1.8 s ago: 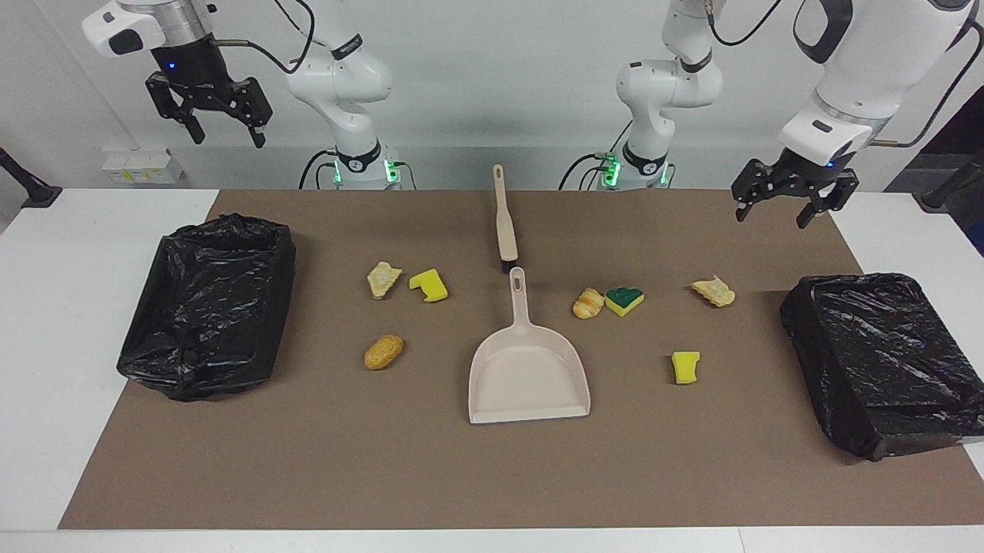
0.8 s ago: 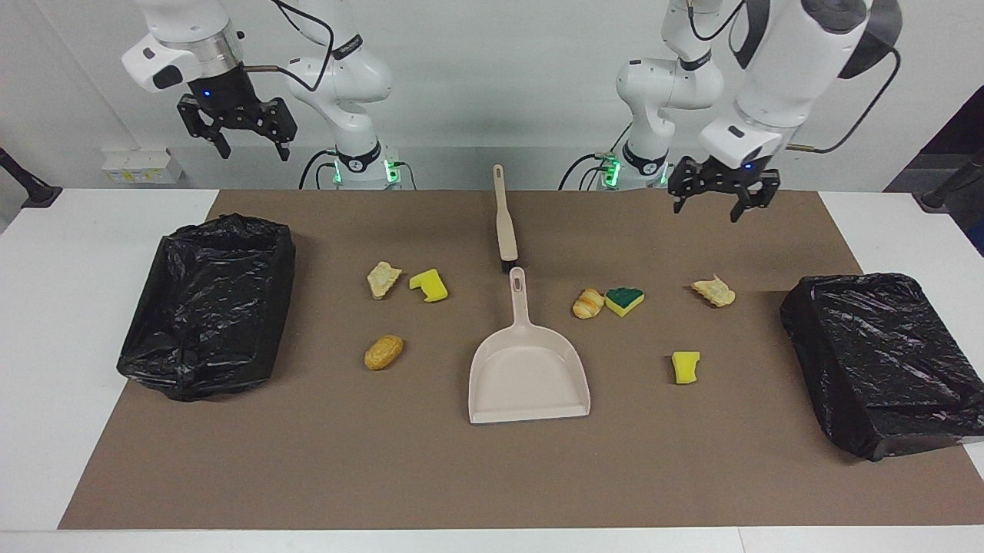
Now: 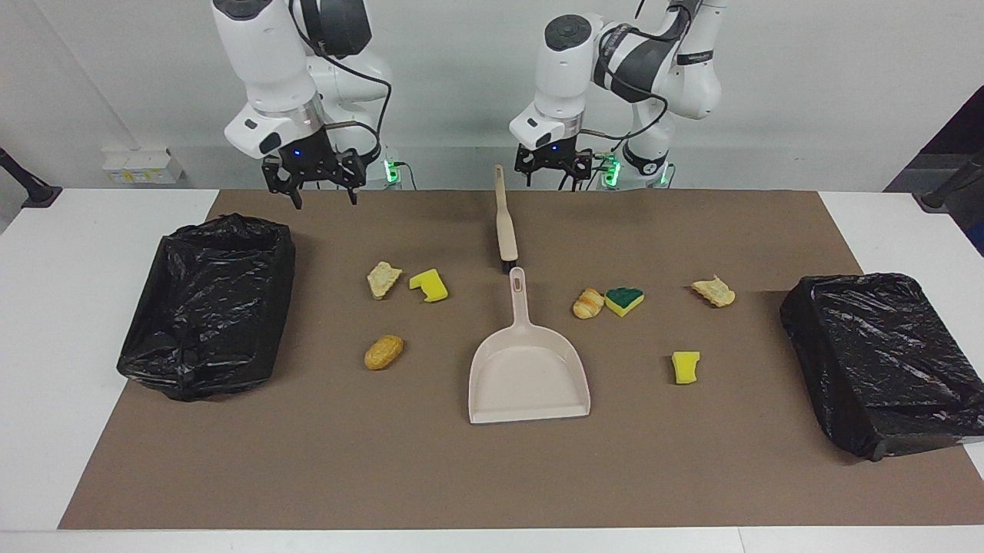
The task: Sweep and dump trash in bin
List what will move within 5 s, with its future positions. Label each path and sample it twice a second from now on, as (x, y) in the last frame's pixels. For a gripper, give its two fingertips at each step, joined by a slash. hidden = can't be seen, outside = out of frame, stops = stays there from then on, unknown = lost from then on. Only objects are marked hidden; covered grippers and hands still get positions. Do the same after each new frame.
beige dustpan: (527, 366) (527, 366) (527, 366) (527, 366) (528, 366) (527, 367) (514, 366) (510, 319) (511, 292) stops
beige hand brush: (504, 224) (504, 224) hidden hidden hidden (554, 225) (632, 246) (701, 261) (730, 278) (692, 291) (659, 299)
green and yellow sponge piece: (624, 300) (624, 300) (624, 300) (624, 300) (624, 300) (624, 300) (624, 300) (624, 300) (624, 300) (614, 300) (595, 292)
pale bread piece: (713, 290) (713, 290) (713, 290) (713, 290) (713, 290) (713, 290) (713, 290) (713, 290) (709, 290) (670, 293) (628, 296)
robot's left gripper: (530, 185)/(571, 189) (488, 175)/(525, 178) (484, 184)/(517, 186) (489, 191)/(511, 192) (498, 192)/(508, 193) (540, 183)/(550, 183) (606, 203)/(616, 200) (666, 222)/(675, 216) (705, 241)/(715, 236) (679, 249)/(691, 247) (621, 248)/(632, 248)
robot's right gripper: (303, 207)/(354, 203) (409, 263)/(455, 256) (483, 281)/(526, 277) (499, 291)/(537, 288) (509, 297)/(531, 295) (511, 299)/(526, 297) (471, 293)/(486, 288) (447, 282)/(454, 271) (439, 282)/(438, 269) (445, 290)/(445, 278) (446, 290)/(447, 278)

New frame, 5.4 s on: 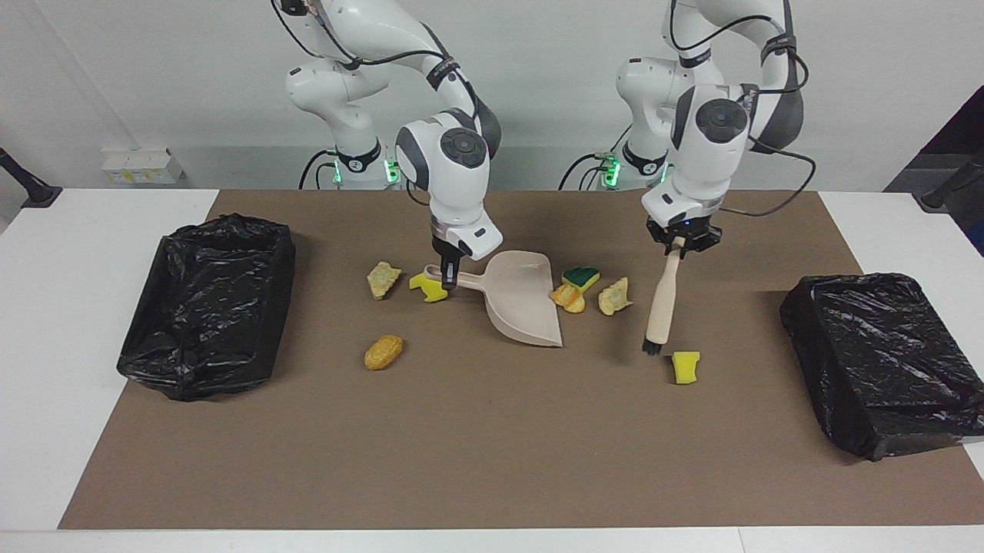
beige hand brush: (663, 303) (708, 337) (703, 341) (657, 319) (652, 293) (639, 282) (591, 284) (547, 274) (595, 289) (611, 303) (571, 292)
small croissant: (567, 298) (567, 298) (567, 298) (567, 298) (567, 298) (567, 298) (544, 293) (501, 290) stops
green and yellow sponge piece: (580, 278) (580, 280) (580, 280) (580, 280) (580, 280) (580, 280) (561, 277) (518, 269) stops
pale bread piece: (615, 296) (608, 288) (610, 290) (610, 290) (610, 290) (608, 290) (571, 295) (526, 287) stops
yellow sponge piece: (686, 366) (686, 366) (672, 353) (633, 328) (613, 320) (613, 320) (586, 332) (568, 324) (567, 324) (567, 324) (543, 312)
robot's left gripper: (668, 253)/(680, 256) (733, 296)/(747, 300) (725, 301)/(737, 306) (670, 268)/(681, 273) (662, 245)/(674, 248) (628, 235)/(639, 233) (568, 246)/(579, 245) (531, 232)/(542, 232) (565, 220)/(577, 220) (622, 267)/(634, 269) (575, 252)/(586, 256)

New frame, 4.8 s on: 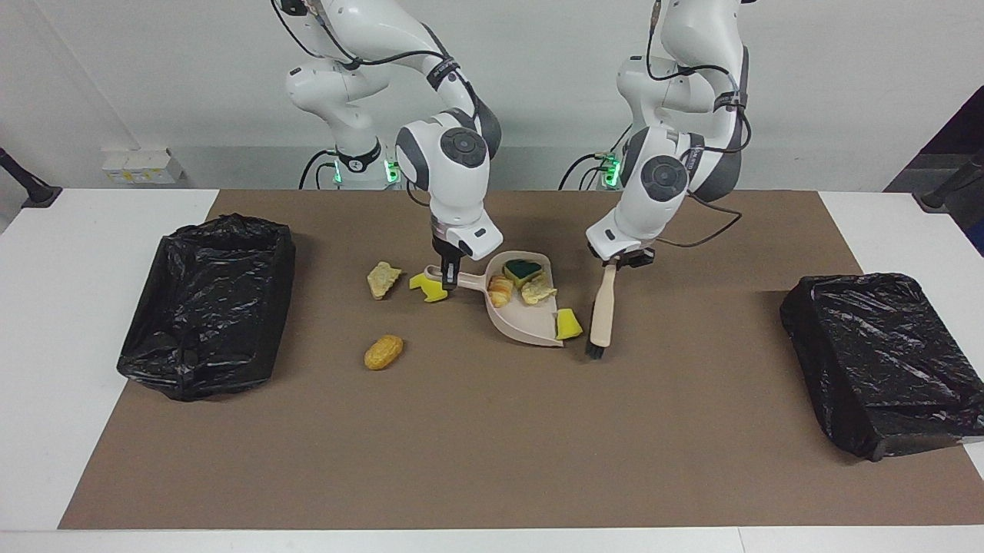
beige dustpan: (517, 295) (517, 295) (511, 301) (506, 304) (506, 303) (507, 301) (506, 301) (503, 302) (500, 304) (483, 304) (433, 289)
beige hand brush: (603, 309) (537, 274) (551, 272) (571, 284) (603, 303) (595, 306) (569, 289) (553, 268) (540, 248) (533, 247) (553, 254)
small croissant: (500, 290) (498, 289) (494, 295) (489, 299) (489, 297) (490, 295) (490, 295) (488, 297) (485, 299) (469, 299) (419, 284)
green and yellow sponge piece: (521, 272) (517, 269) (517, 275) (514, 279) (514, 277) (515, 275) (514, 275) (511, 277) (508, 279) (493, 279) (447, 262)
pale bread piece: (537, 290) (525, 286) (526, 292) (528, 299) (528, 296) (528, 294) (527, 293) (524, 296) (521, 299) (506, 299) (459, 282)
yellow sponge piece: (567, 324) (518, 299) (536, 299) (564, 323) (567, 328) (566, 328) (552, 321) (538, 325) (521, 324) (503, 326) (453, 311)
robot's left gripper: (606, 265)/(617, 268) (546, 234)/(557, 237) (552, 229)/(564, 231) (555, 229)/(566, 230) (594, 253)/(605, 254) (599, 263)/(611, 265) (581, 244)/(592, 248) (557, 219)/(568, 223) (554, 205)/(566, 209) (547, 202)/(558, 206) (572, 205)/(584, 207)
robot's right gripper: (448, 290)/(448, 278) (448, 290)/(448, 278) (442, 293)/(443, 280) (428, 298)/(431, 285) (432, 296)/(433, 284) (436, 294)/(438, 281) (435, 294)/(436, 281) (435, 294)/(436, 281) (429, 296)/(431, 284) (419, 300)/(421, 287) (393, 295)/(395, 282)

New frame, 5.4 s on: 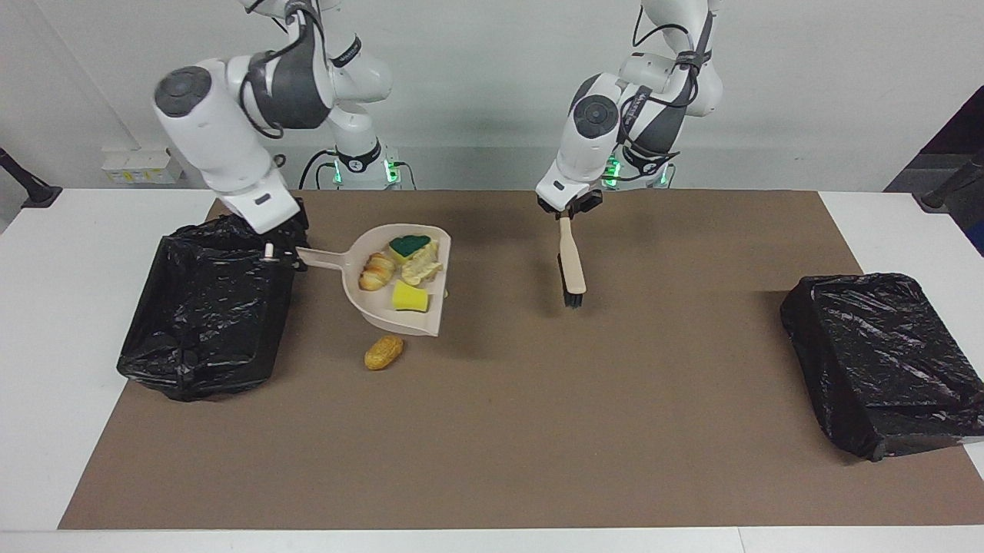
beige dustpan: (391, 276) (268, 258) (167, 258) (145, 280) (131, 251) (158, 263) (245, 296) (349, 315) (461, 329) (521, 330) (537, 335)
beige hand brush: (570, 260) (546, 233) (530, 216) (528, 216) (527, 217) (526, 214) (526, 214) (526, 214) (526, 214) hidden hidden
small croissant: (377, 272) (256, 251) (159, 247) (201, 292) (213, 315) (212, 320) hidden (212, 320) stops
green and yellow sponge piece: (409, 247) (295, 231) (204, 232) (228, 271) (241, 282) hidden hidden (241, 283) stops
pale bread piece: (420, 267) (304, 252) (214, 252) (237, 293) (244, 305) (243, 306) hidden (243, 306) stops
yellow sponge piece: (411, 298) (286, 280) (188, 277) (220, 312) (231, 336) (231, 341) hidden (231, 341) stops
robot's left gripper: (557, 218)/(569, 218) (531, 194)/(541, 193) (514, 180)/(524, 179) (514, 178)/(524, 178) (515, 181)/(527, 181) (513, 189)/(542, 186) (542, 215)/(581, 215) (602, 218)/(648, 222) (693, 207)/(747, 213) (728, 215)/(786, 220) (730, 213)/(788, 220)
robot's right gripper: (301, 270)/(305, 256) (155, 238)/(164, 225) (57, 221)/(68, 208) (29, 245)/(41, 231) (12, 194)/(26, 181) (59, 176)/(80, 168) (201, 207)/(223, 203) (319, 230)/(337, 227) (446, 252)/(462, 251) (507, 258)/(522, 258) (531, 266)/(545, 266)

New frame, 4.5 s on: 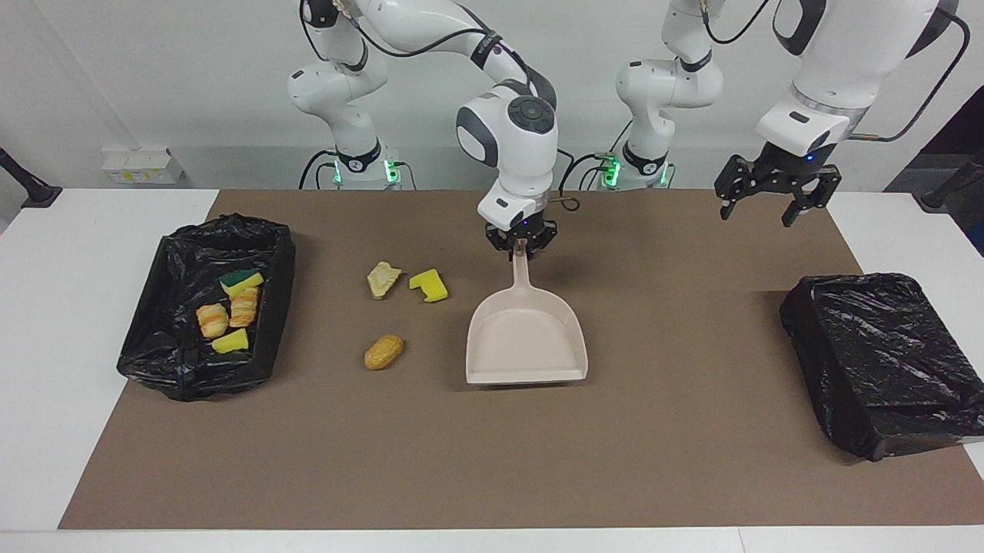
beige dustpan: (526, 330) (537, 335) (542, 336) stops
robot's left gripper: (729, 215)/(787, 221) (730, 213)/(788, 220) (739, 214)/(796, 220) (738, 214)/(795, 220) (739, 212)/(797, 218) (739, 212)/(797, 218) (739, 212)/(797, 218) (739, 212)/(797, 218) (726, 212)/(783, 219) (638, 224)/(690, 238) (560, 243)/(604, 259)
robot's right gripper: (511, 259)/(525, 259) (532, 267)/(547, 266) (535, 268)/(549, 268) (522, 268)/(556, 267) (496, 212)/(539, 211) (507, 171)/(546, 166) (504, 179)/(538, 176) (510, 177)/(543, 174) (515, 177)/(532, 175) (525, 178)/(529, 178) (525, 181)/(528, 181)

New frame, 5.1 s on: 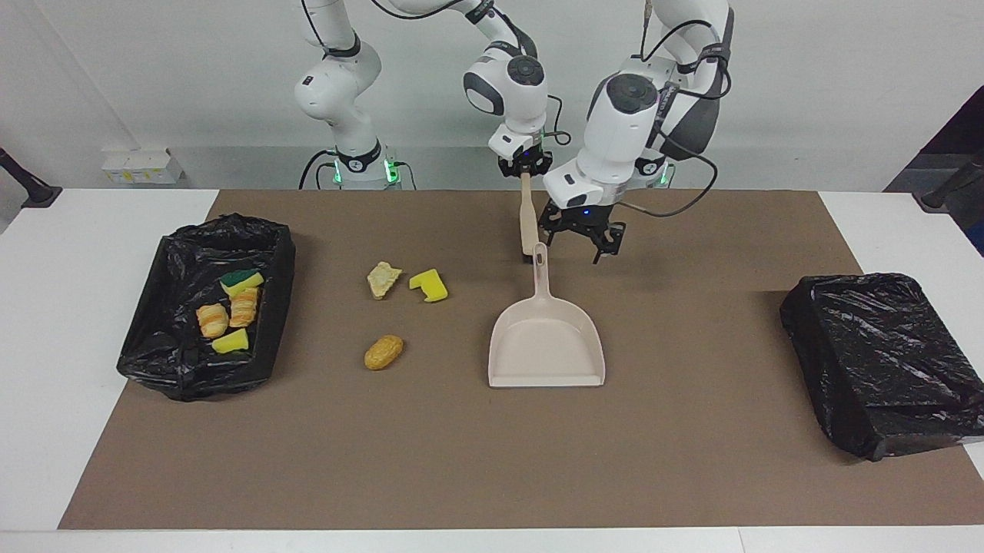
beige dustpan: (546, 336) (546, 336) (538, 337) (527, 338) (536, 347) (558, 345) (563, 340) (557, 323) (529, 290) stops
beige hand brush: (529, 217) (529, 220) (529, 220) (530, 220) (532, 221) (516, 223) (495, 224) (418, 252) (362, 264) (409, 263) (472, 266)
pale bread piece: (383, 278) (383, 278) (383, 278) (383, 278) (383, 278) (383, 278) (383, 278) (383, 278) (387, 277) (430, 272) (489, 269)
notched yellow sponge piece: (429, 286) (429, 286) (429, 286) (429, 286) (429, 286) (429, 286) (429, 286) (429, 286) (431, 286) (454, 288) (498, 303)
robot's left gripper: (554, 245)/(597, 260) (524, 268)/(563, 282) (525, 270)/(563, 282) (535, 275)/(548, 279) (551, 283)/(564, 287) (599, 285)/(611, 293) (621, 288)/(629, 299) (606, 279)/(611, 291) (592, 271)/(595, 282) stops
robot's right gripper: (524, 182)/(528, 181) (521, 185)/(534, 184) (518, 185)/(538, 184) (523, 186)/(536, 185) (527, 187)/(537, 187) (518, 183)/(529, 183) (451, 198)/(462, 200) (378, 220)/(390, 222) (358, 220)/(369, 222) (410, 219)/(420, 219) (476, 222)/(487, 221)

